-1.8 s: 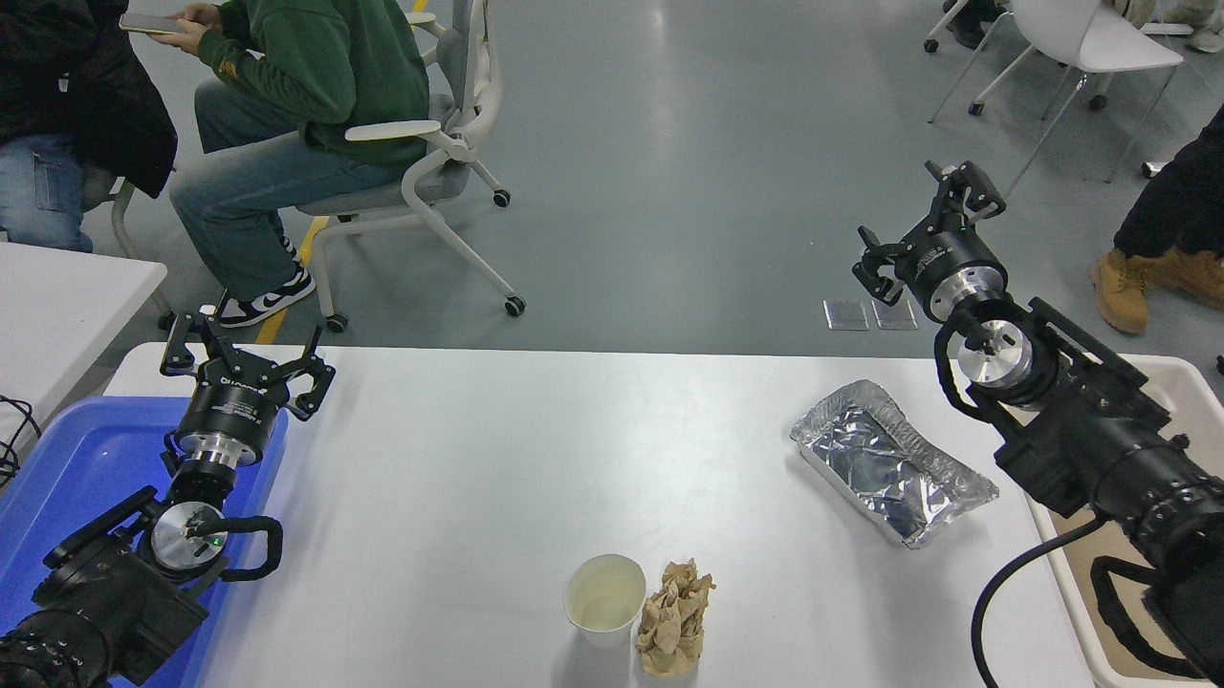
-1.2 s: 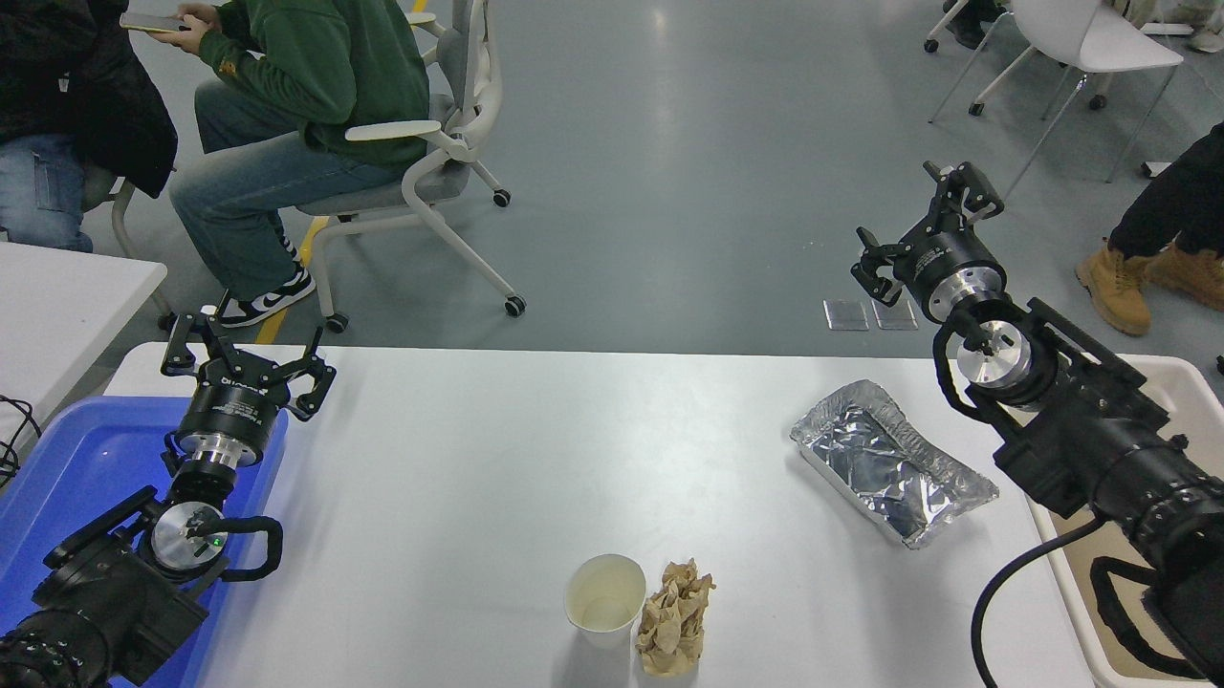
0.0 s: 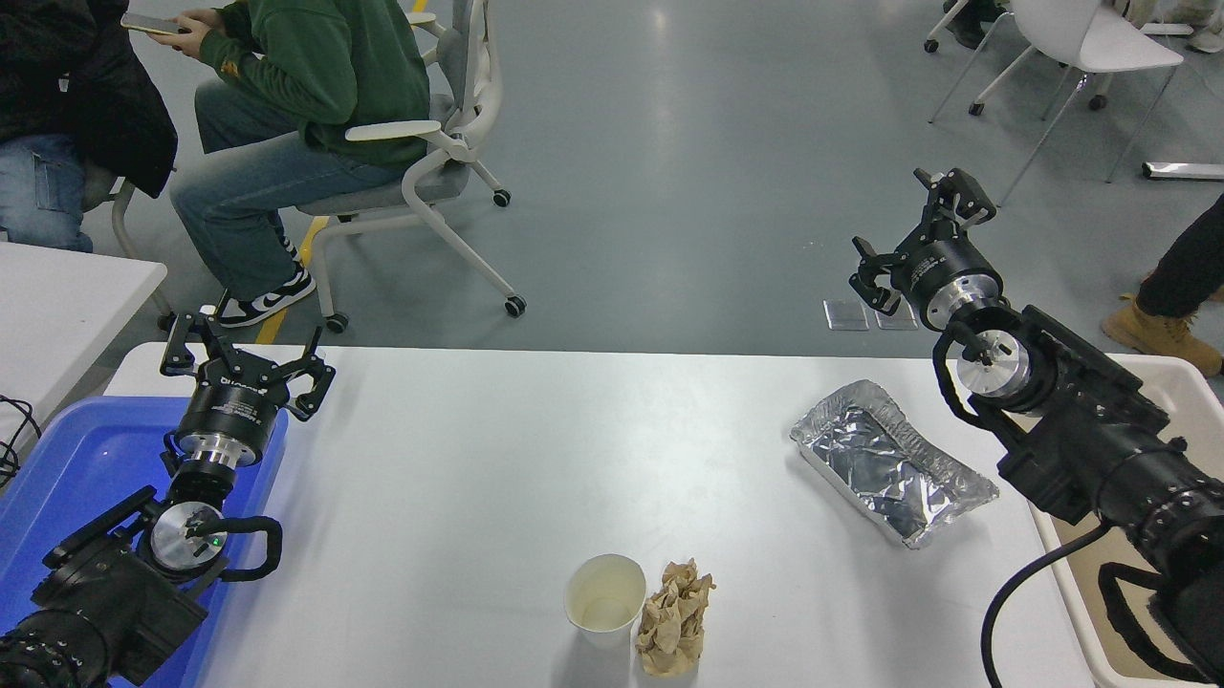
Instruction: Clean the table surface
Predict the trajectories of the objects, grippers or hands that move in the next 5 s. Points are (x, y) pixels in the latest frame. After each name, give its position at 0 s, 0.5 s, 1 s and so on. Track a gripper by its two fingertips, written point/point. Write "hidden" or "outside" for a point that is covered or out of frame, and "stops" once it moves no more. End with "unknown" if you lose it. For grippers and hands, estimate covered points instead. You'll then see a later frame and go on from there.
robot's right gripper: (926, 163)/(866, 225) (914, 167)/(857, 230) (904, 155)/(850, 221) (923, 141)/(876, 212) (872, 118)/(851, 197) (810, 151)/(816, 222) (770, 236)/(795, 289) (791, 228)/(796, 302) (768, 275)/(782, 336) (752, 410)/(793, 419) (730, 501)/(780, 479)

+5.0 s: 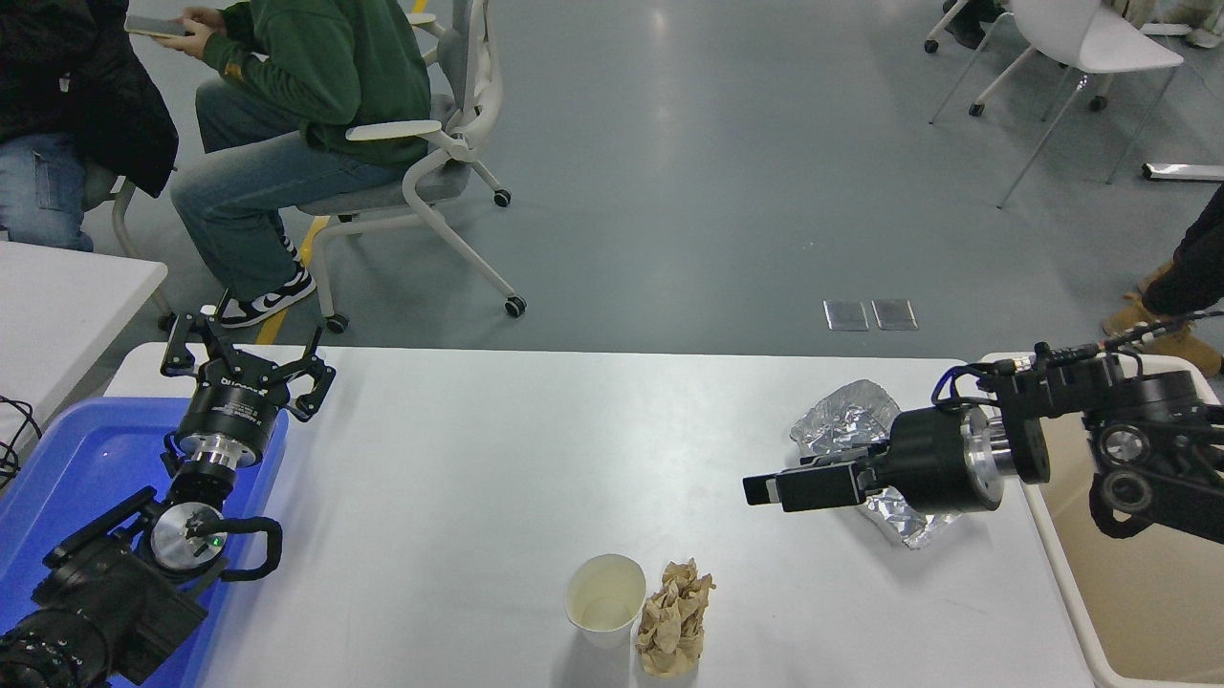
white paper cup: (606, 600) (606, 600) (606, 600) (606, 600) (606, 600) (606, 600) (601, 600) (592, 604) (583, 607) (583, 573) (620, 457)
robot's right gripper: (731, 501)/(781, 479) (685, 541)/(742, 530) (647, 583)/(707, 580) (606, 587)/(668, 593) (582, 593)/(644, 603) (576, 591)/(638, 601) (571, 593)/(627, 600) (585, 601)/(596, 601) (599, 607)/(599, 607) (607, 562)/(607, 562) (647, 459)/(647, 459)

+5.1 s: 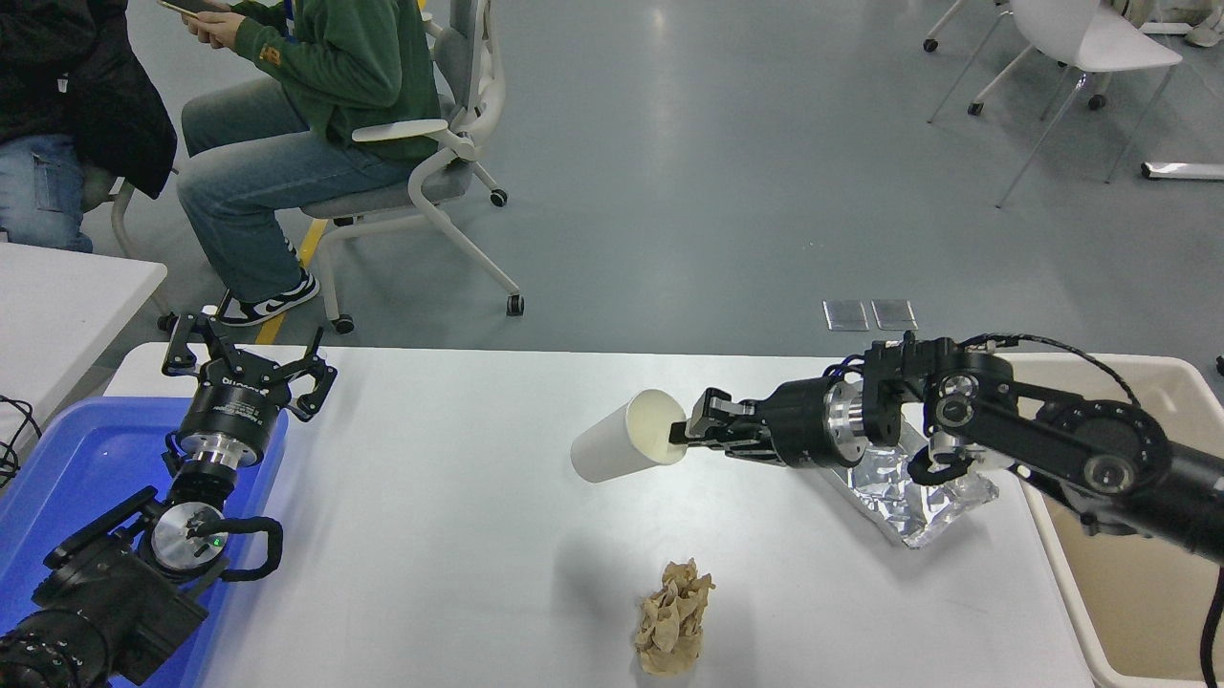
white paper cup: (629, 436) (686, 334) (717, 277) (730, 265) (750, 256) (890, 235) (1039, 265) (1133, 330) (1154, 420) (1148, 486) hidden
robot's right gripper: (659, 437)/(659, 437) (726, 314)/(726, 314) (764, 264)/(764, 264) (767, 264)/(767, 264) (811, 247)/(811, 247) (927, 237)/(927, 237) (1074, 269)/(1074, 269) (1180, 340)/(1180, 340) (1195, 426)/(1195, 426) (1176, 446)/outside (1163, 430)/outside

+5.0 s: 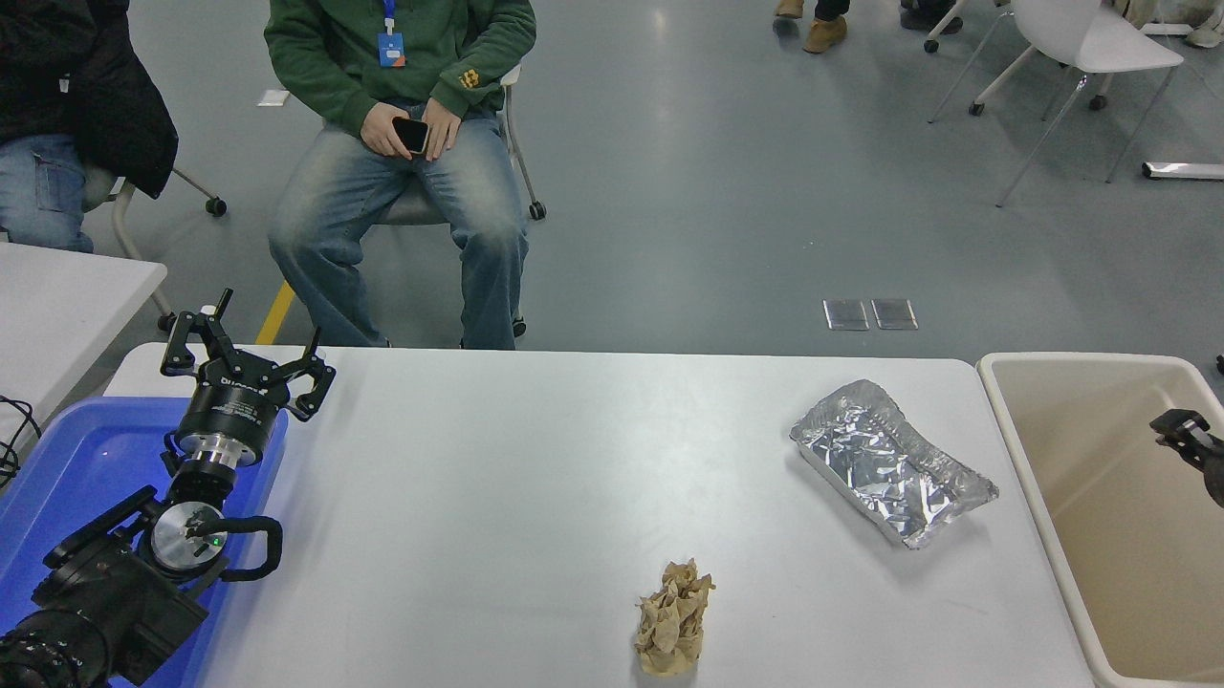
robot's right gripper: (1163, 427)/outside (1117, 360)/(1149, 429) (1022, 278)/(1025, 351) (909, 247)/(887, 323) (836, 233)/(799, 304) (815, 239)/(776, 306) (810, 238)/(761, 299) (802, 245)/(745, 300) (808, 249)/(753, 303) (811, 242)/(758, 297) (804, 235)/(756, 294)

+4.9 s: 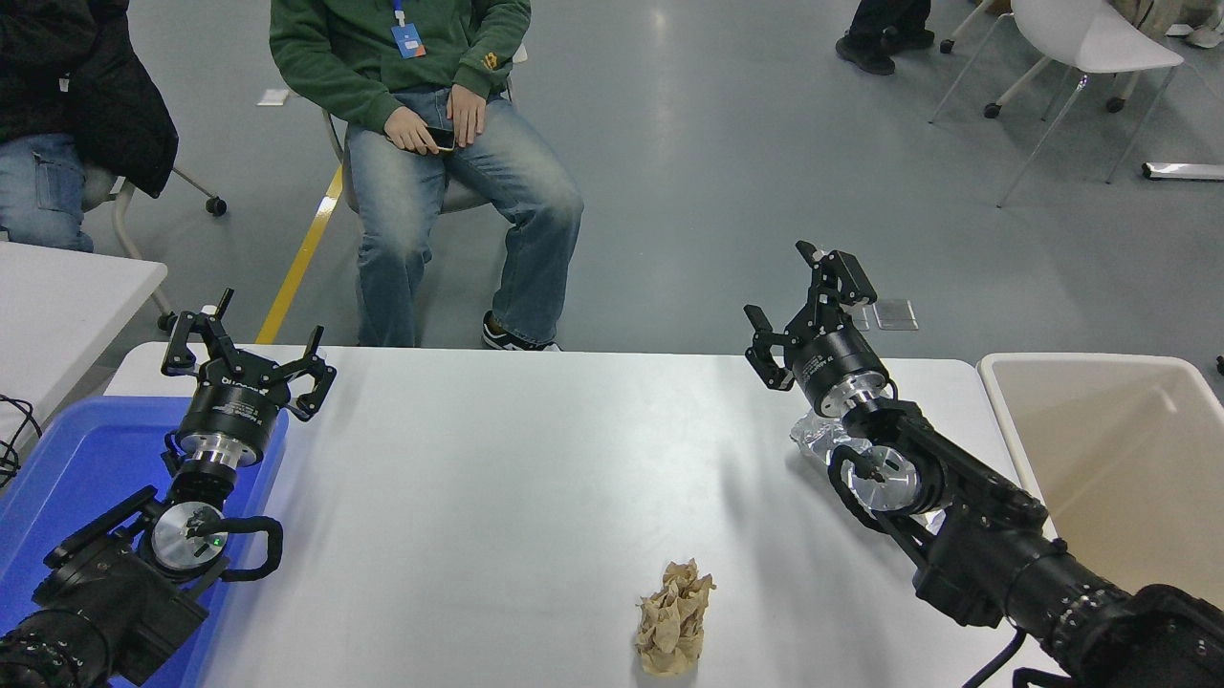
aluminum foil tray: (889, 462) (889, 462) (889, 462) (889, 462) (889, 462) (889, 462) (889, 462) (889, 462) (889, 462) (880, 463) (862, 461)
robot's right gripper: (805, 236)/(754, 293) (817, 222)/(778, 287) (860, 195)/(833, 264) (884, 221)/(880, 288) (909, 295)/(932, 355) (929, 383)/(976, 438) (930, 455)/(989, 508) (889, 479)/(947, 530) (891, 483)/(945, 527) (919, 507)/(922, 509) (912, 511)/(912, 511)

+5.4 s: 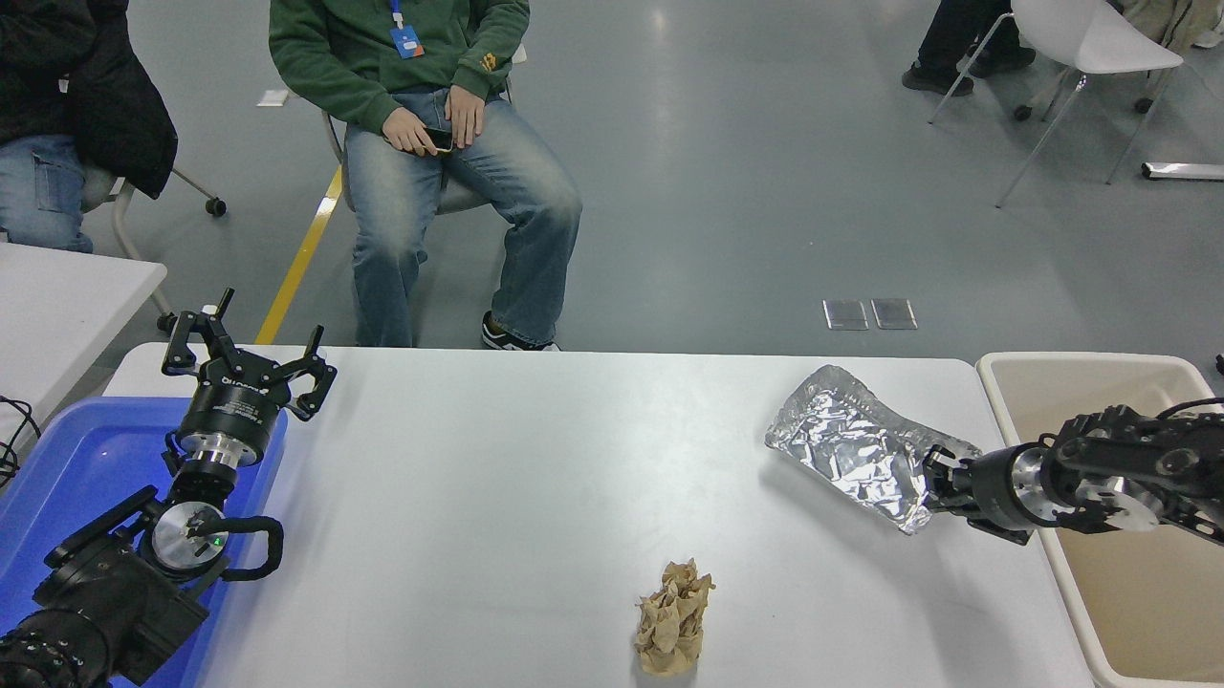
aluminum foil tray: (868, 447) (922, 376) (960, 309) (987, 261) (1002, 247) (1029, 249) (1093, 269) (1123, 321) (1135, 358) (1142, 374) (1142, 380)
robot's right gripper: (922, 493)/(922, 493) (977, 436)/(977, 436) (1023, 363)/(1023, 363) (1056, 317)/(1056, 317) (1064, 310)/(1064, 310) (1091, 306)/(1091, 306) (1164, 325)/(1164, 325) (1178, 381)/(1178, 381) (1188, 420)/(1188, 420) (1194, 439)/(1194, 439) (1172, 418)/(1217, 477)

